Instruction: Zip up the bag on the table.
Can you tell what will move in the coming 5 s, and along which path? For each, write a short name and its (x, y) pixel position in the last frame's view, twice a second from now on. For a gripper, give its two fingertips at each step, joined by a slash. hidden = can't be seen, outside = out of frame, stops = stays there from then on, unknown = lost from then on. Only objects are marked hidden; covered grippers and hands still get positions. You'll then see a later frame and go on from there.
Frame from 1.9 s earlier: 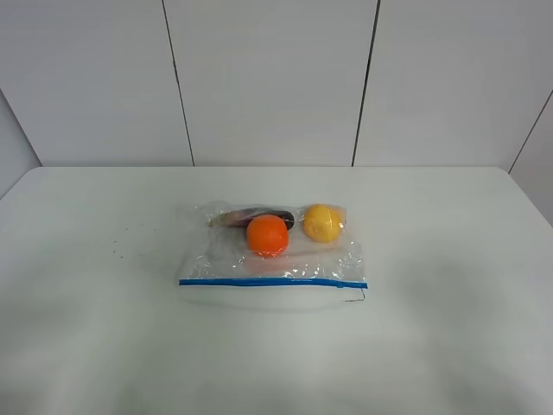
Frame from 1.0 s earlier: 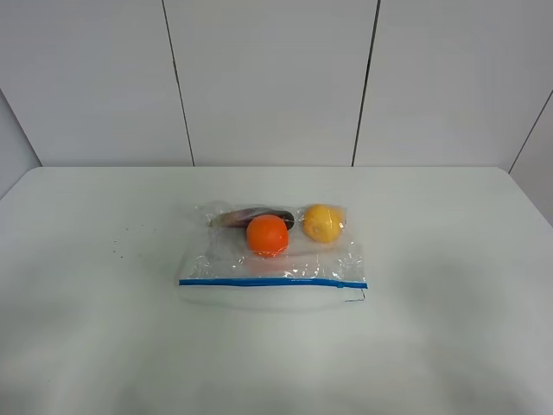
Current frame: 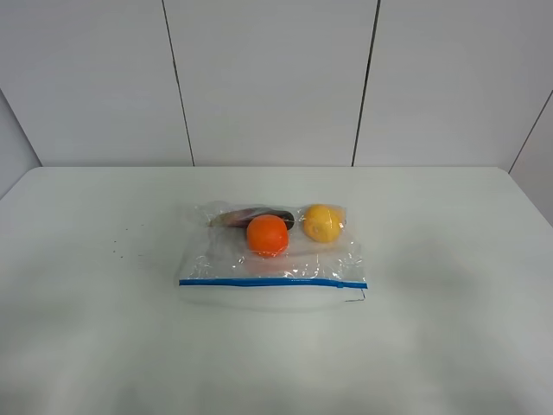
clear zip bag with blue zipper: (273, 246) (273, 246) (273, 246) (273, 246) (273, 246) (273, 246) (273, 246) (272, 245) (271, 244) (273, 238) (277, 224)
orange: (267, 235) (267, 235) (267, 235) (267, 235) (267, 235) (267, 235) (267, 235) (265, 234) (265, 234) (267, 230) (271, 224)
purple eggplant: (252, 219) (252, 219) (252, 219) (252, 219) (252, 219) (252, 219) (252, 219) (252, 218) (252, 218) (256, 216) (265, 215)
right gripper: outside outside (384, 252)/(422, 266) (366, 254)/(385, 279) (346, 253)/(363, 277) (334, 250)/(348, 273) (336, 255)/(344, 271) (339, 262)/(343, 271) (339, 263)/(343, 269) (341, 252)/(344, 258) (344, 232)/(347, 238)

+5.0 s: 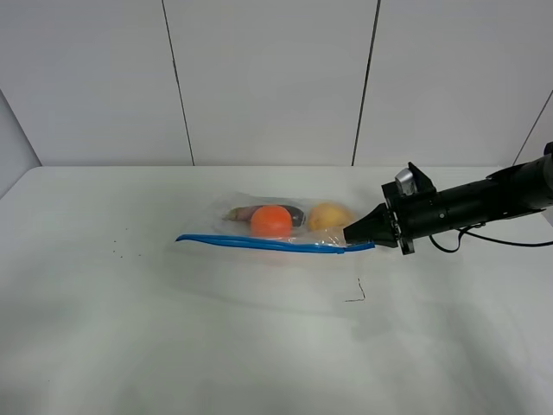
left gripper: outside outside outside outside outside outside (100, 214)/(121, 176) (180, 217)/(205, 191) (259, 219)/(289, 207) (322, 220)/(356, 218) (323, 216)/(358, 214)
right gripper: (344, 233)/(347, 239) (346, 218)/(348, 225) (346, 217)/(348, 224) (346, 217)/(348, 224) (346, 217)/(348, 224) (346, 217)/(348, 224) (346, 217)/(348, 224) (346, 218)/(349, 225) stops

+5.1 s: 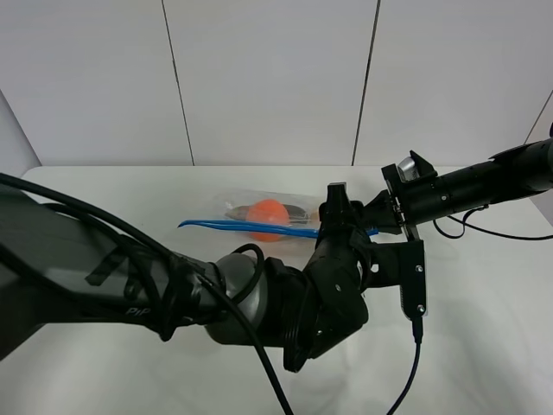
clear zip bag with blue zipper: (278, 217) (278, 217) (279, 217) (281, 216) (281, 217) (281, 215) (282, 214) (285, 212) (289, 210) stops
orange: (268, 220) (268, 220) (268, 221) (270, 220) (271, 220) (271, 219) (271, 217) (275, 214) (281, 210) (285, 208) (287, 207)
yellow pear: (330, 220) (330, 220) (331, 220) (333, 220) (333, 221) (334, 221) (334, 221) (338, 222) (345, 222) (349, 222) (351, 222)
purple eggplant: (267, 214) (267, 214) (268, 214) (271, 214) (272, 214) (273, 214) (274, 213) (279, 210) (287, 207) (292, 206) (294, 206)
left gripper: (324, 215)/(359, 214) (335, 227)/(351, 226) (340, 233)/(344, 233) (336, 230)/(340, 230) (335, 231)/(340, 231) (333, 230)/(337, 230) (330, 229)/(334, 229) (302, 223)/(306, 223) (276, 210)/(280, 210) (253, 201)/(257, 201) (231, 192)/(235, 192)

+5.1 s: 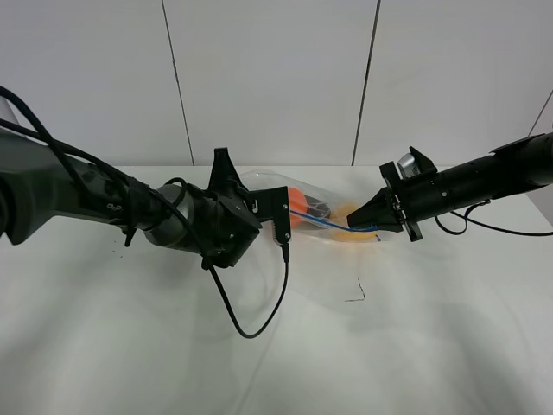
left gripper: (227, 191)/(232, 191) (210, 186)/(214, 186) (205, 185)/(210, 185) (199, 184)/(205, 183) (197, 190)/(208, 184) (207, 214)/(215, 191) (193, 208)/(202, 186) (183, 192)/(199, 183) (113, 167)/(126, 147) (47, 148)/(53, 110) (11, 163)/(6, 122)

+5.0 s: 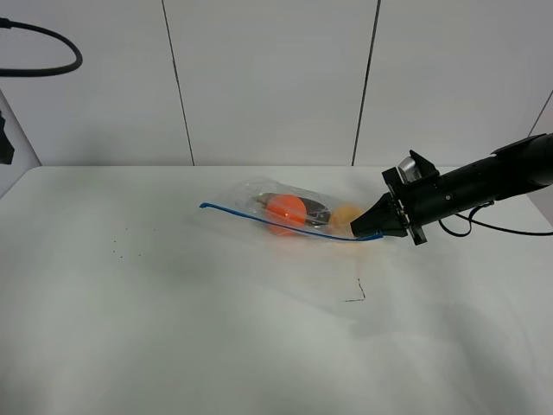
clear zip bag with blue zipper: (291, 212) (291, 213) (291, 213) (291, 213) (291, 213) (291, 213) (291, 213) (292, 216) (293, 221) (294, 226) (295, 235)
orange: (286, 214) (286, 215) (286, 215) (286, 215) (286, 215) (286, 215) (286, 215) (285, 217) (285, 219) (286, 222) (287, 226)
right gripper: (351, 227)/(353, 233) (351, 227)/(353, 233) (351, 227)/(353, 233) (351, 227)/(353, 233) (351, 227)/(353, 233) (351, 227)/(353, 233) (351, 227)/(353, 233) (345, 219)/(358, 238) (341, 212)/(363, 244) (347, 219)/(373, 250) (361, 235)/(397, 258)

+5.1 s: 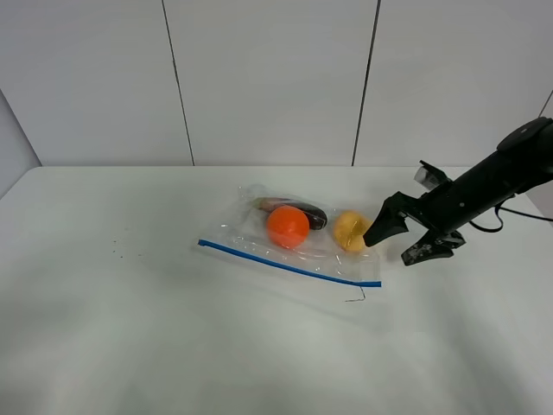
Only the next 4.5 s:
right gripper: (365, 239)/(403, 259) (443, 219)/(491, 215) (497, 170)/(526, 164) (527, 131)/(551, 130) outside outside outside outside outside outside

